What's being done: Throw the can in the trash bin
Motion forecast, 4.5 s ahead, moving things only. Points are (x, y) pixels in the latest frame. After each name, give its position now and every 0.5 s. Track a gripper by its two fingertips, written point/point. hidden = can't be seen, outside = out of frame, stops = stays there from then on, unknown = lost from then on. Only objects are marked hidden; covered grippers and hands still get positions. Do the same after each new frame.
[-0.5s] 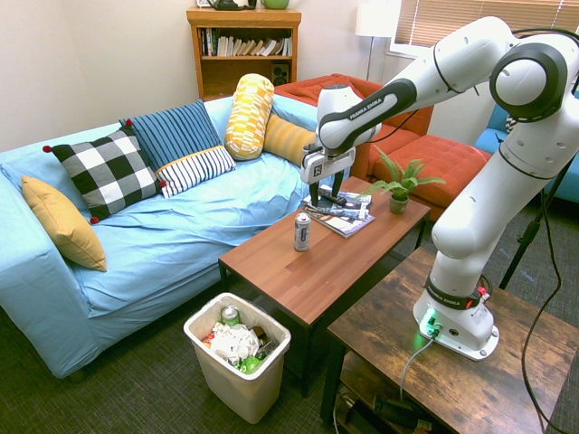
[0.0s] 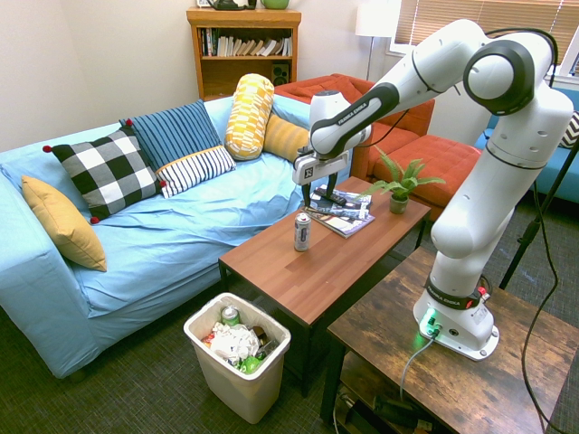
silver can: (302, 232) (302, 232) (302, 232) (302, 232) (303, 232) (302, 232) (282, 222) (259, 247) (242, 297) (233, 307)
robot gripper: (308, 207)/(327, 199) (303, 215)/(323, 207) (299, 222)/(319, 214) (295, 230)/(316, 222) (296, 229)/(314, 222) (296, 228)/(311, 222) (276, 221)/(290, 213) (251, 248)/(264, 236) (234, 301)/(246, 287) (226, 310)/(238, 297)

